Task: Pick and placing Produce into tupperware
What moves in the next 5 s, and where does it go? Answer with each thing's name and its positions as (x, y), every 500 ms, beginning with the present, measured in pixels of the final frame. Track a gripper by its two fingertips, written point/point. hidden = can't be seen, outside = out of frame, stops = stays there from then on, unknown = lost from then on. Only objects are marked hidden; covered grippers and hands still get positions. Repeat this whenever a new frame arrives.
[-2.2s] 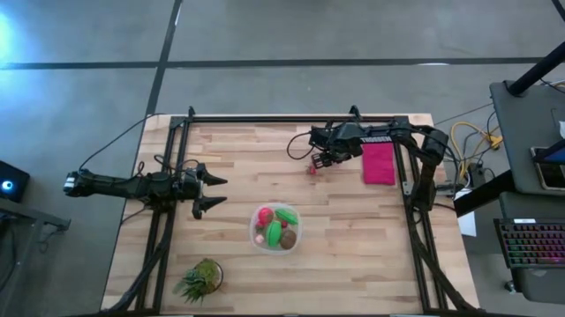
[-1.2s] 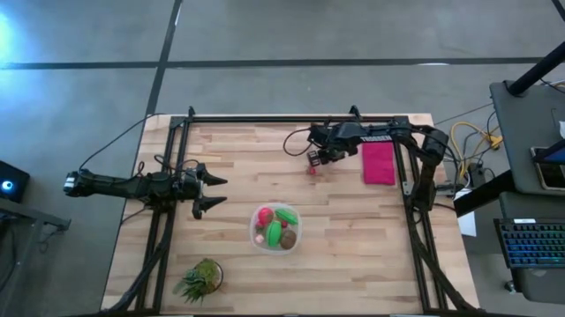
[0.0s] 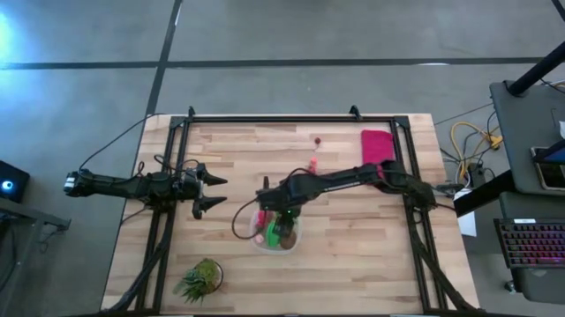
red toy strawberry: (312, 170) (312, 170) (312, 170) (311, 170) (309, 171) hidden (234, 164) (216, 158) (215, 158) hidden hidden
robot's left gripper: (228, 184)/(227, 199) (228, 184)/(227, 199) (227, 182)/(228, 197) (227, 180)/(229, 195) (227, 180)/(229, 195) (227, 180)/(229, 195) (227, 180)/(229, 195) (225, 172)/(228, 186) (190, 131)/(191, 136) (182, 152)/(197, 158) (209, 147)/(223, 150)
robot's right gripper: (285, 224)/(289, 214) (297, 177)/(306, 167) (306, 176)/(315, 168) (306, 176)/(314, 168) (305, 174)/(311, 170) (279, 211)/(283, 204) (270, 177)/(276, 170) (263, 153)/(272, 143) (269, 141)/(276, 131) (282, 135)/(287, 124) (282, 132)/(288, 122)

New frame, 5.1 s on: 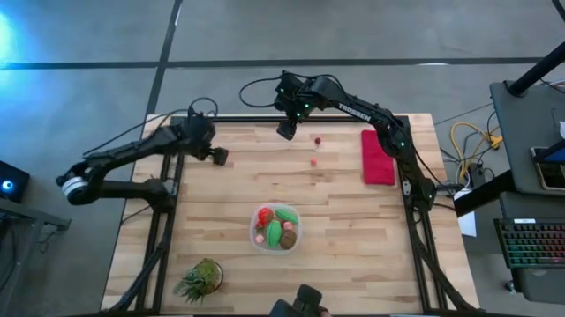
red toy strawberry: hidden hidden hidden hidden hidden hidden hidden hidden hidden (256, 192) (263, 220)
robot's left gripper: (212, 151)/(225, 156) (209, 139)/(220, 147) (209, 148)/(219, 157) (212, 152)/(222, 161) (215, 153)/(222, 160) (216, 155)/(221, 160) (215, 155)/(221, 160) (216, 155)/(220, 159) (235, 157)/(237, 162) (259, 187)/(258, 193) (265, 219)/(265, 225)
robot's right gripper: (283, 131)/(289, 120) (284, 129)/(291, 118) (284, 128)/(292, 118) (284, 128)/(292, 118) (284, 128)/(292, 118) (284, 128)/(292, 118) (284, 128)/(292, 118) (284, 128)/(292, 118) (297, 116)/(305, 106) (316, 105)/(325, 94) (329, 110)/(338, 99)

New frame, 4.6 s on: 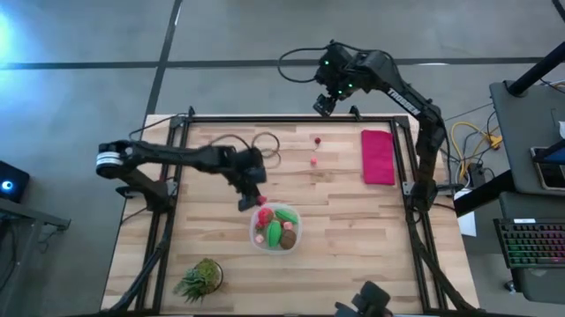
red toy strawberry: (260, 200) (264, 225) (263, 229) stops
robot's left gripper: (261, 195)/(261, 201) (265, 223)/(264, 230) (264, 228)/(266, 238) (282, 168)/(285, 180) (279, 144)/(282, 156) (245, 137)/(252, 146) (247, 155)/(247, 164) (241, 159)/(239, 167) (241, 161)/(240, 169) (236, 164)/(234, 173) (233, 168)/(230, 177)
robot's right gripper: (321, 104)/(330, 93) (331, 114)/(340, 102) (343, 118)/(352, 106) (348, 113)/(357, 100) (342, 138)/(349, 127) (328, 134)/(335, 123) (322, 134)/(330, 126) (320, 142)/(328, 137) (315, 144)/(323, 139) stops

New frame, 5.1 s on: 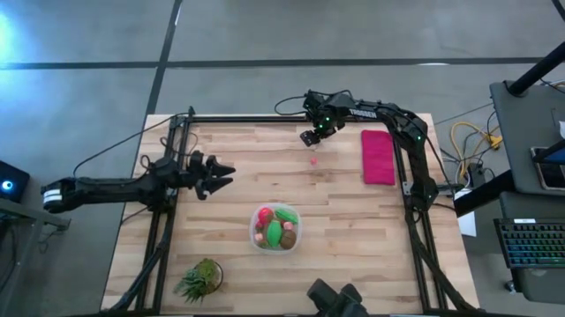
robot's left gripper: (234, 169)/(231, 177) (234, 169)/(231, 178) (234, 169)/(231, 178) (234, 170)/(231, 178) (234, 170)/(231, 178) (234, 170)/(232, 178) (235, 170)/(232, 178) (236, 183)/(230, 190) (231, 188)/(223, 197) stops
robot's right gripper: (312, 144)/(320, 139) (313, 143)/(320, 139) (316, 146)/(323, 142) (315, 146)/(321, 143) (314, 144)/(318, 142) (312, 147)/(316, 145) (304, 147)/(307, 145) (292, 170)/(293, 166) (288, 212)/(289, 207) (281, 221)/(282, 216) (288, 200)/(294, 188)

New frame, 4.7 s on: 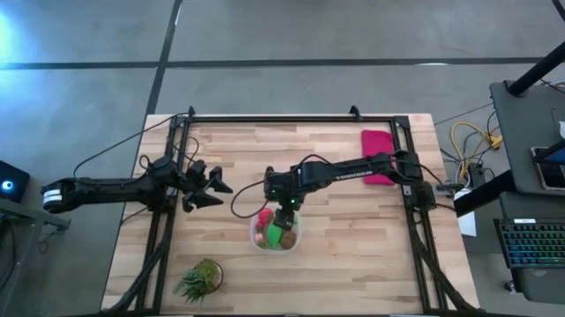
small pink berry: hidden (313, 162) (313, 162) (313, 162) hidden hidden hidden hidden hidden (286, 211) (286, 211)
robot's left gripper: (231, 191)/(222, 200) (231, 192)/(222, 201) (231, 192)/(222, 201) (231, 193)/(222, 201) (233, 194)/(225, 201) (232, 192)/(223, 200) (232, 192)/(223, 200) (231, 194)/(222, 202) (227, 195)/(217, 200) (201, 192)/(184, 200) (190, 193)/(173, 205)
robot's right gripper: (280, 221)/(283, 214) (306, 181)/(314, 170) (307, 164)/(316, 157) (310, 164)/(319, 158) (310, 162)/(316, 158) (311, 161)/(314, 159) (290, 216)/(292, 212) (282, 222)/(285, 212) (276, 213)/(280, 199) (291, 174)/(295, 158) (305, 190)/(304, 176)

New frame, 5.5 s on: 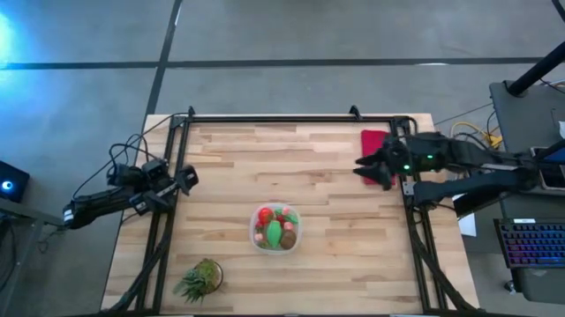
robot's left gripper: (191, 193)/(174, 204) (198, 198)/(181, 208) (202, 191)/(187, 202) (197, 184)/(182, 195) (200, 193)/(184, 204) (206, 212)/(189, 222) (200, 211)/(183, 221) (198, 207)/(181, 218) (197, 208)/(181, 218) (194, 216)/(176, 226) (203, 221)/(187, 230)
robot's right gripper: (351, 172)/(354, 163) (366, 184)/(365, 171) (373, 190)/(368, 177) (374, 190)/(369, 178) (373, 189)/(368, 178) (369, 192)/(364, 180) (370, 193)/(365, 180) (360, 197)/(356, 185) (356, 200)/(353, 188) stops

